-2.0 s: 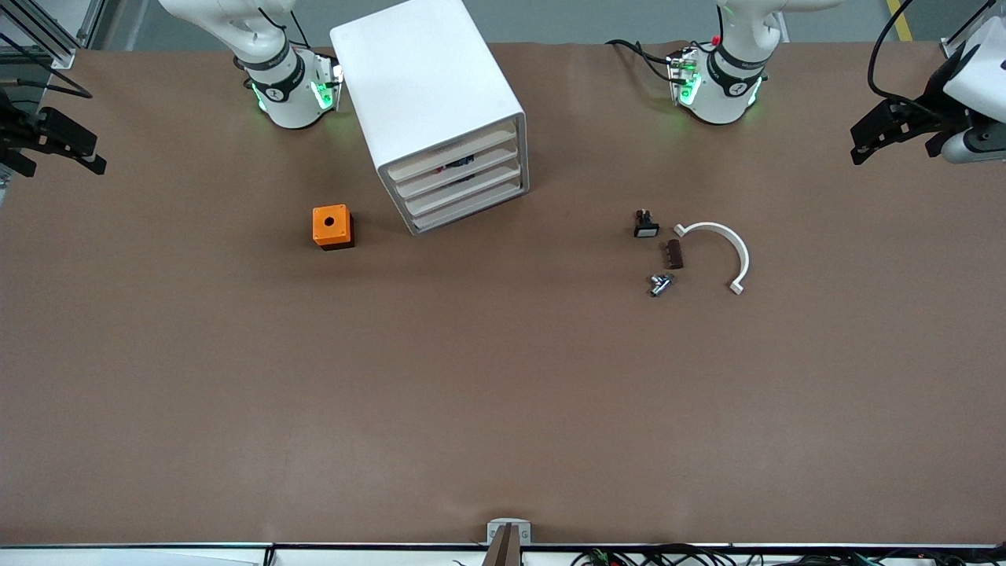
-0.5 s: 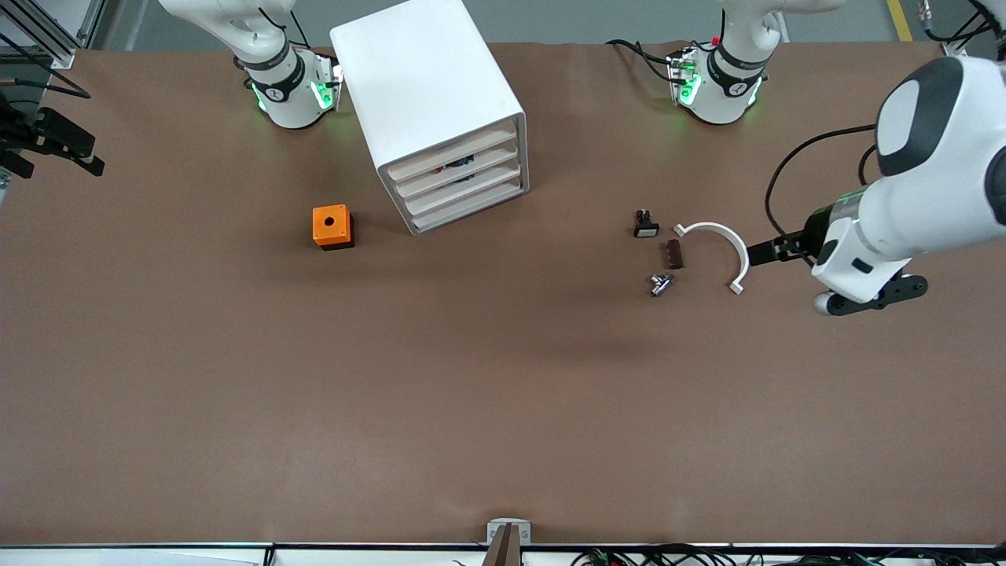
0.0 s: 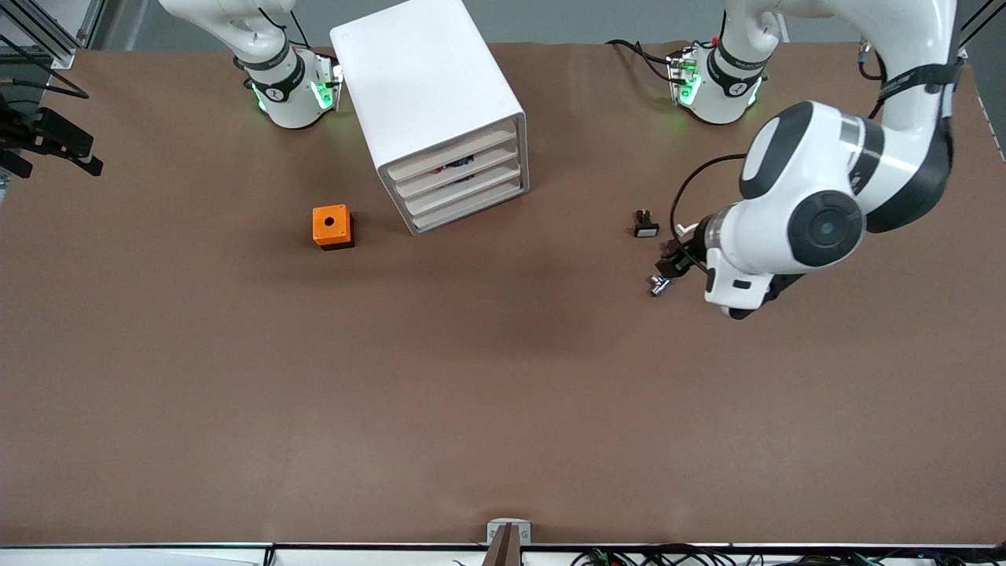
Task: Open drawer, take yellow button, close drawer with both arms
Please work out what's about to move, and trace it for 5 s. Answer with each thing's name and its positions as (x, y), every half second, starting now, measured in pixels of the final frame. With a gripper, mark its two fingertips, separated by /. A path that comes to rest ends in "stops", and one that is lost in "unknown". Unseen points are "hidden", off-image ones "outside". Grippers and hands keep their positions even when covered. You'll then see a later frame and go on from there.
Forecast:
white cabinet drawer: (432, 101) (432, 101) (432, 101) (432, 101) (432, 101) (432, 101) (432, 101) (443, 127) (457, 162) (467, 186) (467, 186)
robot's left gripper: (667, 259)/(710, 228) (623, 247)/(648, 202) (572, 233)/(583, 189) (532, 211)/(530, 177) (500, 187)/(492, 166) (473, 165)/(466, 146) (467, 159)/(460, 142) (461, 152)/(460, 146) (494, 212)/(493, 206) (513, 241)/(510, 223) (551, 283)/(545, 245)
robot's right gripper: (33, 173)/(98, 171) (34, 177)/(99, 175) (63, 233)/(122, 234) (78, 249)/(133, 252) (98, 246)/(150, 257) (127, 238)/(175, 258) (136, 236)/(181, 260) (168, 236)/(210, 263) (243, 225)/(281, 260) (354, 207)/(384, 247) (431, 191)/(461, 228)

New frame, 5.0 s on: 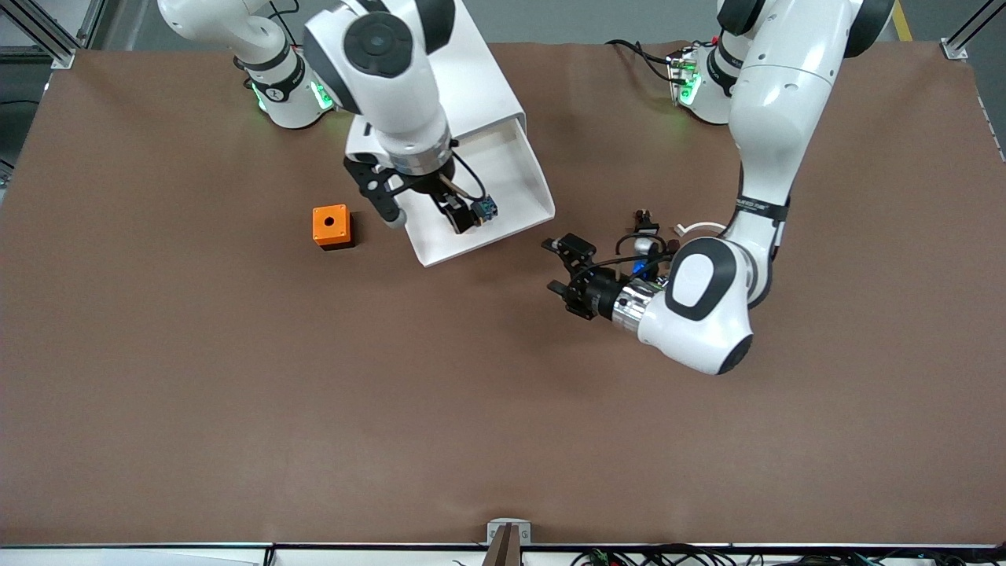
white cabinet drawer: (467, 186) (467, 186) (467, 186) (467, 186) (467, 186) (467, 186) (467, 186) (467, 186) (466, 184) (449, 141) (432, 101)
yellow push button with dark body: (476, 212) (476, 212) (476, 212) (476, 212) (476, 212) (367, 259) (248, 310) (191, 331) (137, 352) (151, 360) (156, 362)
robot's left gripper: (550, 283)/(545, 244) (596, 310)/(599, 266) (619, 317)/(626, 271) (647, 321)/(662, 274) (658, 326)/(679, 280) (655, 321)/(685, 281) (630, 310)/(670, 280) (529, 287)/(574, 275) (477, 256)/(521, 243) (451, 213)/(493, 198) (437, 179)/(477, 162)
robot's right gripper: (431, 191)/(461, 228) (464, 201)/(493, 236) (463, 196)/(492, 231) (463, 199)/(486, 226) (471, 205)/(483, 219) (407, 242)/(423, 256) (226, 303)/(246, 310) (143, 328)/(163, 330) (135, 348)/(153, 347) (144, 360)/(162, 358) (133, 362)/(168, 358)

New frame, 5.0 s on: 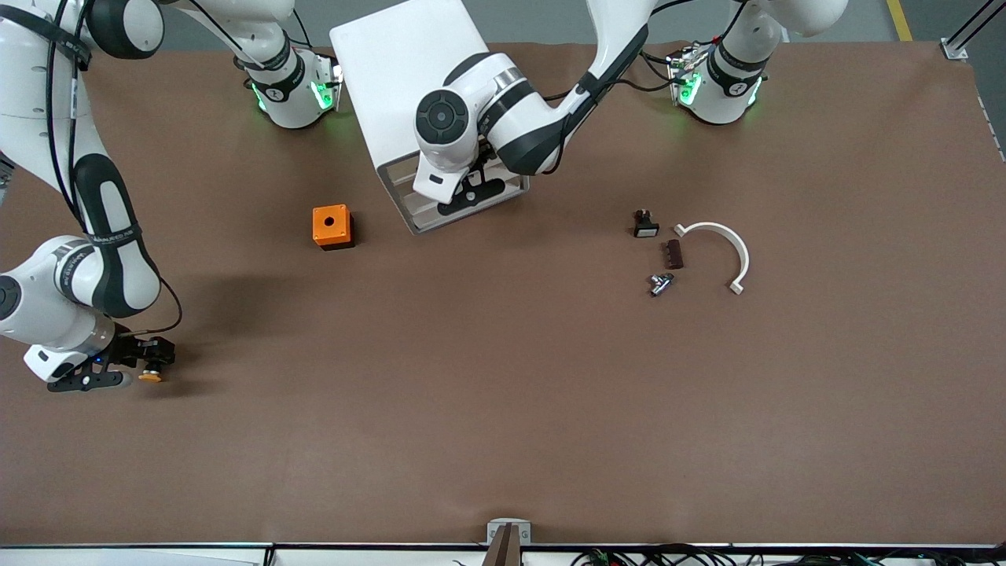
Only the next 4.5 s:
robot's left gripper: (437, 179)/(477, 162) (458, 215)/(496, 192) (569, 308)/(607, 275) (679, 314)/(720, 278) (787, 272)/(837, 242) (843, 210)/(903, 194) (834, 159)/(900, 153) (825, 164)/(890, 159) (836, 172)/(901, 166) (843, 190)/(908, 183)
robot's right gripper: (133, 362)/(168, 358) (126, 339)/(167, 337) (109, 290)/(153, 294) (101, 245)/(152, 253) (57, 215)/(114, 221) (45, 211)/(102, 218) (37, 180)/(102, 186) (37, 174)/(97, 179) (40, 171)/(101, 173) (28, 167)/(94, 170)

